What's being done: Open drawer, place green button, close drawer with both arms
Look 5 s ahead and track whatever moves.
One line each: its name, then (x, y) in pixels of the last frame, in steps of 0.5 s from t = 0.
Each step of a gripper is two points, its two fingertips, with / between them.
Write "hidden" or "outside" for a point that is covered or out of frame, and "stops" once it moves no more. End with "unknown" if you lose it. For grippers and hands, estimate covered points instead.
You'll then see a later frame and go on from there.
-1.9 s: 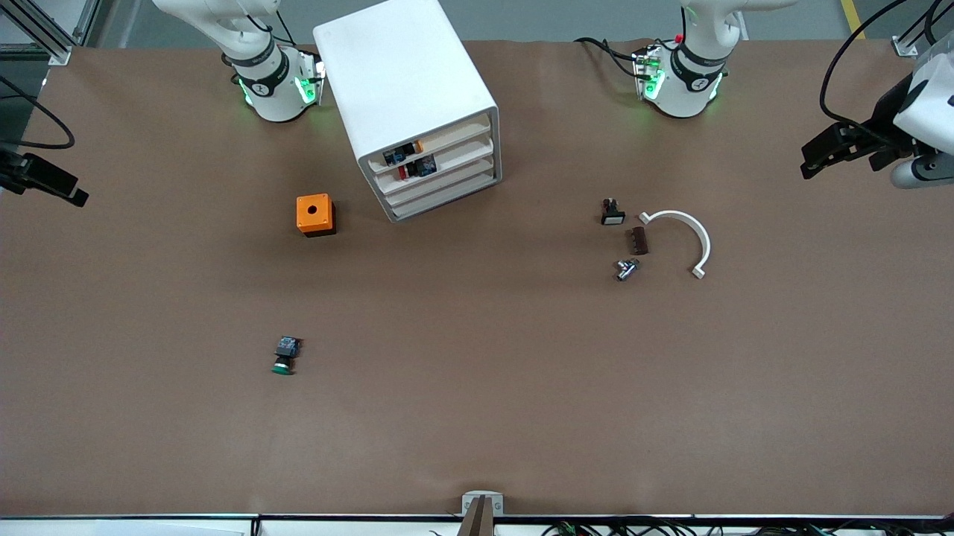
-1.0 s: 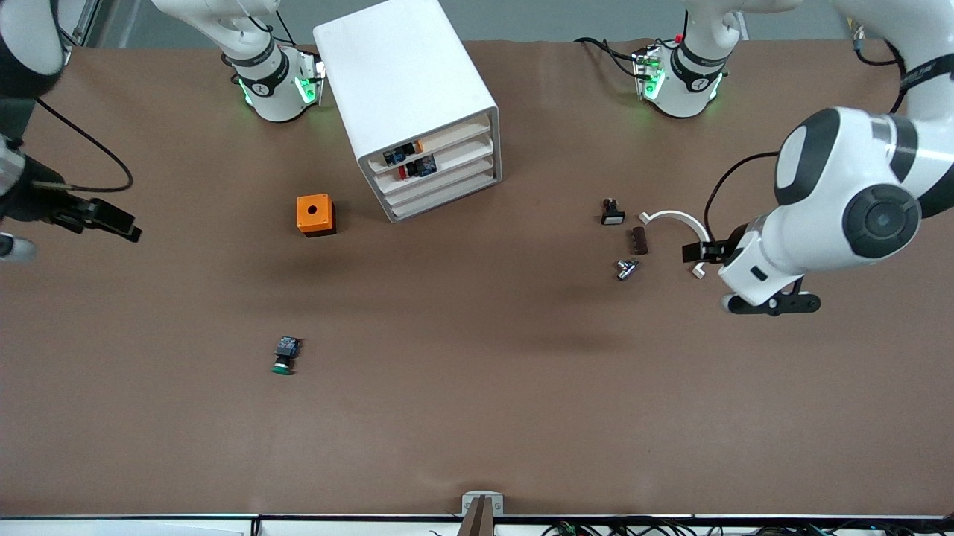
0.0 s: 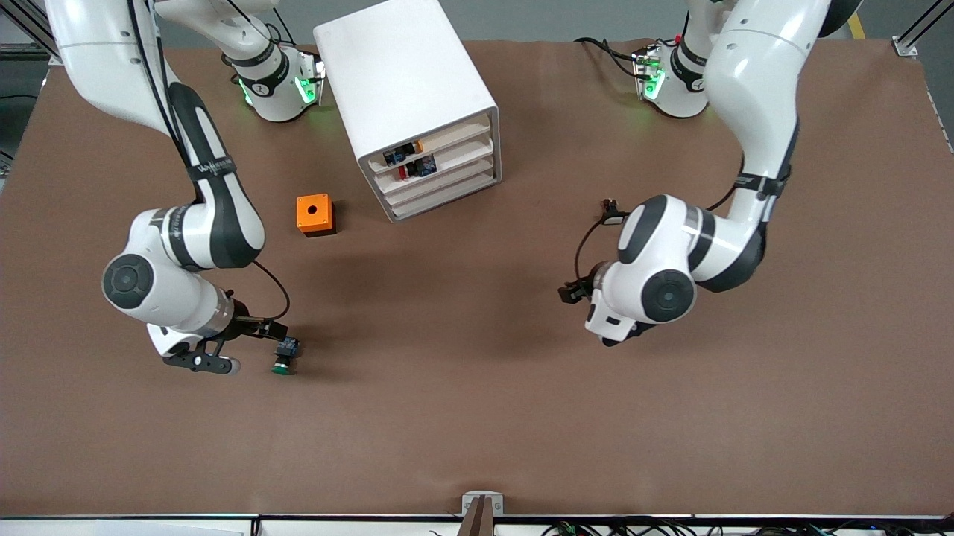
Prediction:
green push button: (286, 354) (286, 354) (283, 349) (279, 341) (274, 332) (279, 292) (284, 250) (340, 229) (402, 231) (442, 238) (461, 233)
white drawer: (426, 159) (426, 159) (426, 159) (426, 159) (426, 159) (428, 161) (429, 163) (444, 191) (453, 205) stops
robot's left gripper: (567, 286)/(605, 267) (516, 275)/(538, 241) (489, 253)/(493, 215) (465, 228)/(459, 193) (452, 203)/(446, 177) (446, 183)/(443, 171) (449, 188)/(448, 184) (476, 233)/(475, 229) (482, 255)/(479, 232) (533, 291)/(529, 256) (589, 307)/(591, 269)
robot's right gripper: (239, 330)/(279, 337) (263, 343)/(300, 349) (273, 347)/(301, 351) (274, 344)/(290, 348) (268, 322)/(284, 328) (264, 277)/(280, 289) (282, 233)/(295, 250) (349, 207)/(358, 226) (411, 222)/(417, 241) (446, 228)/(450, 245) (463, 219)/(467, 237)

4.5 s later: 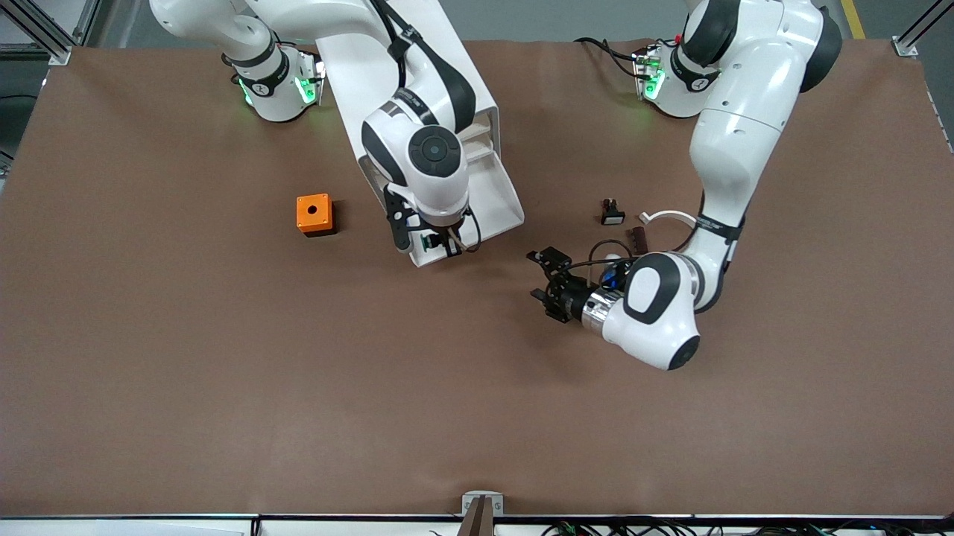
green push button: (441, 238) (460, 233) (462, 232) (462, 232) (462, 232) (460, 228) (450, 208) (440, 189) hidden (434, 179) (434, 179)
white drawer: (453, 205) (453, 205) (453, 205) (453, 205) (453, 205) (451, 202) (441, 184) (430, 165) stops
robot's left gripper: (532, 290)/(528, 255) (588, 306)/(590, 268) (608, 321)/(616, 279) (573, 320)/(600, 287) (531, 308)/(567, 288) (482, 274)/(518, 260) (455, 246)/(489, 228) (430, 213)/(464, 195) (421, 204)/(454, 187) (474, 279)/(511, 258) (576, 332)/(612, 299)
robot's right gripper: (445, 228)/(449, 246) (463, 220)/(467, 236) (449, 218)/(460, 254) (336, 227)/(363, 266) (189, 234)/(233, 260) (74, 217)/(130, 229) (34, 173)/(94, 186) stops

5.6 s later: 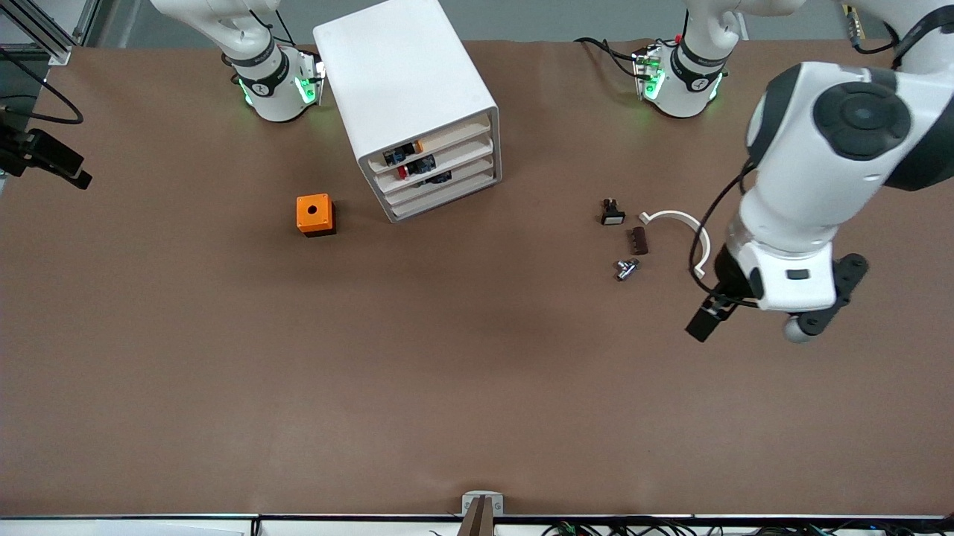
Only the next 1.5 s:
robot's left gripper: (697, 335)/(729, 294) (773, 287)/(816, 251) (833, 228)/(896, 207) (814, 179)/(878, 170)

